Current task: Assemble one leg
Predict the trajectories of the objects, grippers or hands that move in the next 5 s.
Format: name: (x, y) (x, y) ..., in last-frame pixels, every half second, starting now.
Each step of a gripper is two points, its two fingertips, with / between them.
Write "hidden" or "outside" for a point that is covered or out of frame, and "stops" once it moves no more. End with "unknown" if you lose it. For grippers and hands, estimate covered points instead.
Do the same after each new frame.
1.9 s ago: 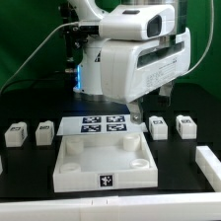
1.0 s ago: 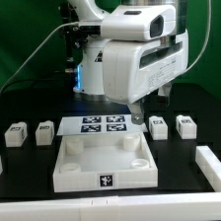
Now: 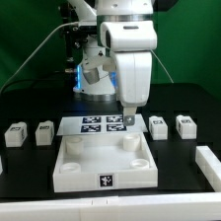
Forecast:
white square tabletop: (105, 162) (105, 162) (105, 162) (104, 163) (104, 164) (115, 168) (142, 177) (156, 179) (159, 179) stops
gripper: (129, 122)/(122, 111) (108, 137)/(106, 124) (100, 148)/(100, 135) (100, 143)/(100, 140) (100, 142)/(100, 141) (102, 143)/(102, 142) (132, 152)/(132, 151) (149, 154)/(148, 152) (148, 154)/(147, 152) (149, 160)/(144, 147) (149, 162)/(144, 146)

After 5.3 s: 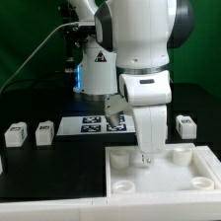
gripper: (148, 162)/(144, 146) (154, 134)/(160, 121) (182, 118)/(209, 110) (182, 118)/(214, 113) (177, 118)/(210, 114) (176, 118)/(208, 115) (177, 124)/(207, 122) (175, 123)/(204, 122) (180, 123)/(198, 122) (183, 123)/(196, 122) (183, 123)/(196, 122)

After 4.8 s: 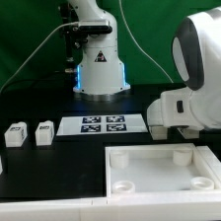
white table leg with tags: (187, 127) (188, 118) (186, 90) (193, 72) (197, 78) (202, 79) (208, 89) (211, 126) (208, 137) (207, 145) (207, 153)
gripper: (183, 123)/(196, 122) (183, 118)/(196, 117) (180, 87)/(195, 85) (184, 64)/(202, 61) (185, 69)/(202, 66) (188, 67)/(208, 65) (193, 78)/(213, 75) (198, 112)/(218, 109) (194, 125)/(214, 121) (190, 138)/(210, 134) (193, 141)/(213, 138)

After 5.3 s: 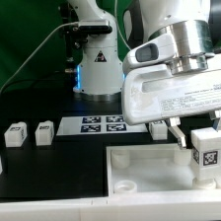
gripper: (192, 147)/(212, 143) (192, 149)/(212, 146) (193, 149)/(213, 146) (181, 151)/outside (180, 151)/outside (179, 139)/outside (183, 118)/outside (183, 125)/outside (192, 137)/outside (180, 149)/outside (190, 148)/(214, 145)

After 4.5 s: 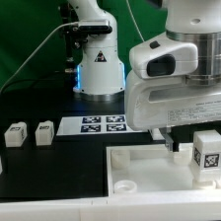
white table leg with tags: (207, 161) (205, 161) (205, 161) (202, 161) (201, 160) (204, 160) (208, 161) (209, 161) (208, 161) (206, 160) (204, 159)
gripper: (180, 149)/outside (190, 148)/(214, 145) (192, 148)/(212, 145) (193, 147)/(215, 148) (199, 144)/(215, 149) (218, 147)/outside outside (201, 138)/outside (190, 144)/outside (194, 149)/outside (202, 147)/(219, 153)

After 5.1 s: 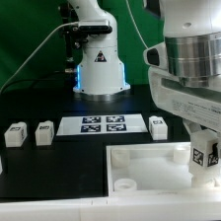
gripper: (203, 147)/(219, 154) (212, 150)/(216, 157) (210, 146)/(219, 160) (196, 144)/outside (181, 151)/outside (190, 151)/outside (195, 151)/(213, 157) (200, 149)/(202, 156) (198, 145)/(214, 160) (188, 147)/outside (188, 153)/outside

